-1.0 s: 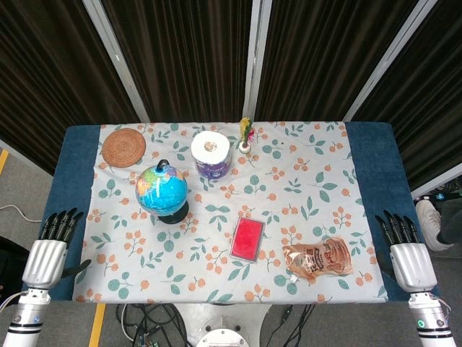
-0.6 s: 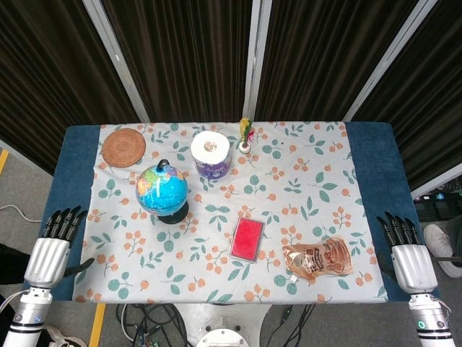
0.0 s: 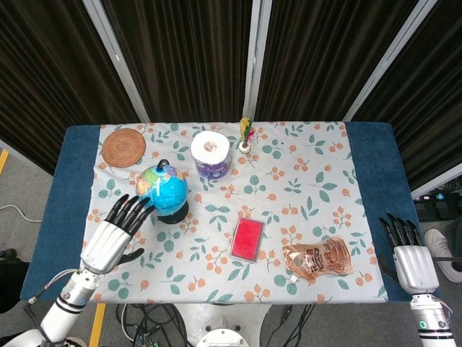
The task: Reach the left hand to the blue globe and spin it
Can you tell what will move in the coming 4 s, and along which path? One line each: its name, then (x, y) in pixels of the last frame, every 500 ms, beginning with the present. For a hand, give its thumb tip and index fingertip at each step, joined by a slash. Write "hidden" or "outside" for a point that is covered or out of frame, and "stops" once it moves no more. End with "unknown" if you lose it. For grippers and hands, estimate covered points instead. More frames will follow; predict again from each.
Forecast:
left robot hand: (143, 250)/(154, 207) (161, 244)/(176, 202) (156, 242)/(169, 200) (140, 241)/(147, 195) (123, 236)/(124, 189) (152, 242)/(160, 199) (161, 239)/(174, 196) (153, 236)/(163, 192) (147, 235)/(154, 189)

